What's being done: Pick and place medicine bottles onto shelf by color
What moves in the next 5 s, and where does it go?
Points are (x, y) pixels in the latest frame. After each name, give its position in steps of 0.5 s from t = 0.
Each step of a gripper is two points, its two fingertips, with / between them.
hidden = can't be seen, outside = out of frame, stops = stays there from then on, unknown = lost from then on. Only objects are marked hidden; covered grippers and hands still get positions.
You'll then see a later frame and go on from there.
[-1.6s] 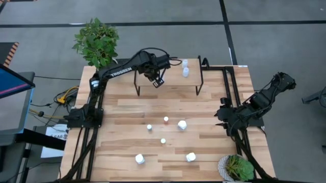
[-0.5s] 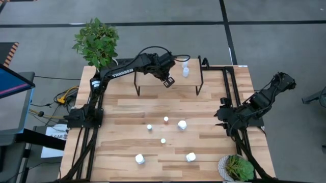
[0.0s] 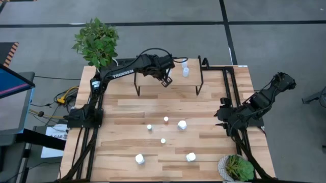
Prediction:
white medicine bottle: (168, 75) (168, 75) (168, 75) (168, 75) (171, 75) (175, 75) (178, 76) stops
robot's left gripper: (161, 73)/(162, 73) (151, 79)/(151, 80) (153, 81)/(154, 82) (161, 77)/(161, 77) (163, 73)/(163, 73) (169, 75)/(169, 75) (176, 73)/(176, 73) (171, 69)/(171, 69) (158, 60)/(158, 60) (143, 59)/(143, 59) (146, 57)/(146, 57)
robot's right gripper: (216, 125)/(214, 116) (216, 125)/(214, 116) (216, 126)/(215, 117) (215, 127)/(214, 118) (215, 127)/(214, 118) (215, 127)/(214, 118) (216, 127)/(214, 118) (211, 124)/(211, 115) (183, 107)/(186, 99) (171, 89)/(175, 86) (163, 81)/(163, 81)

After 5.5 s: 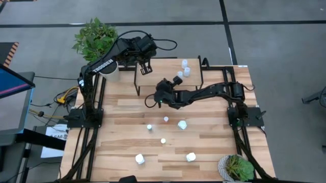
robot's right gripper: (166, 78)/(166, 78) (172, 77)/(172, 77) (177, 78)/(177, 78) (181, 78)/(181, 78) (183, 80)/(183, 80) (193, 80)/(193, 80) (196, 77)/(196, 77) (192, 73)/(192, 73) (189, 70)/(189, 70) (190, 66)/(190, 66) (201, 78)/(201, 78)

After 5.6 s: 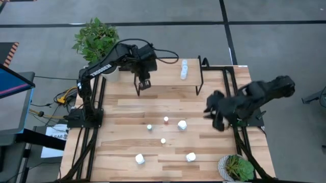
white bottle with teal label: (182, 126) hidden hidden hidden hidden (175, 129) hidden hidden (175, 129) stops
robot's left gripper: (149, 78)/(149, 79) (137, 86)/(137, 92) (131, 97)/(131, 105) (132, 99)/(131, 106) (132, 99)/(131, 106) (132, 99)/(132, 106) (133, 99)/(132, 106) (141, 110)/(141, 117) (142, 116)/(141, 124) (145, 118)/(144, 126) (163, 128)/(162, 135)
robot's right gripper: (203, 120)/(204, 114) (191, 125)/(194, 117) (184, 124)/(188, 117) (181, 126)/(185, 119) (180, 126)/(184, 119) (180, 128)/(184, 121) (180, 131)/(183, 124) (197, 129)/(200, 121) (203, 129)/(207, 120) (202, 131)/(206, 122) (206, 126)/(207, 116)

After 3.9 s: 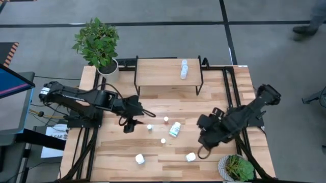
robot's left gripper: (144, 115)/(143, 123) (143, 117)/(141, 125) (159, 126)/(158, 133) (168, 130)/(169, 136) (164, 118)/(165, 125) (161, 110)/(162, 119) (164, 115)/(165, 124) (167, 115)/(167, 123) (167, 115)/(168, 123) (168, 118)/(168, 121) (169, 109)/(170, 112)
robot's right gripper: (202, 128)/(206, 120) (202, 130)/(207, 122) (205, 127)/(206, 118) (214, 121)/(214, 111) (218, 119)/(218, 110) (220, 115)/(220, 106) (222, 113)/(222, 104) stops

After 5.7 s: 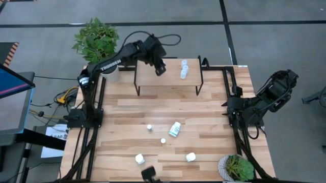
robot's left gripper: (164, 63)/(165, 65) (157, 61)/(159, 63) (159, 62)/(160, 65) (159, 62)/(161, 65) (161, 58)/(164, 62) (161, 74)/(162, 79) (154, 101)/(154, 106) (145, 120)/(144, 126) (140, 124)/(141, 129) (144, 124)/(144, 129) (146, 123)/(146, 129)

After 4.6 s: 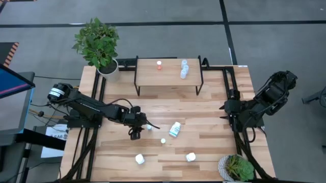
small greenish bottle with white cap: (149, 128) (149, 128) (149, 128) (149, 128) (149, 128) (150, 128) (151, 126) (151, 117) (151, 104) (153, 91) (159, 77)
robot's left gripper: (144, 123)/(144, 129) (147, 123)/(147, 129) (154, 126)/(153, 132) (152, 126)/(152, 131) (153, 126)/(153, 131) (153, 126)/(153, 129) (154, 125)/(154, 127) (154, 113)/(155, 115) (152, 106)/(153, 109) (151, 79)/(153, 81) (159, 73)/(161, 74)

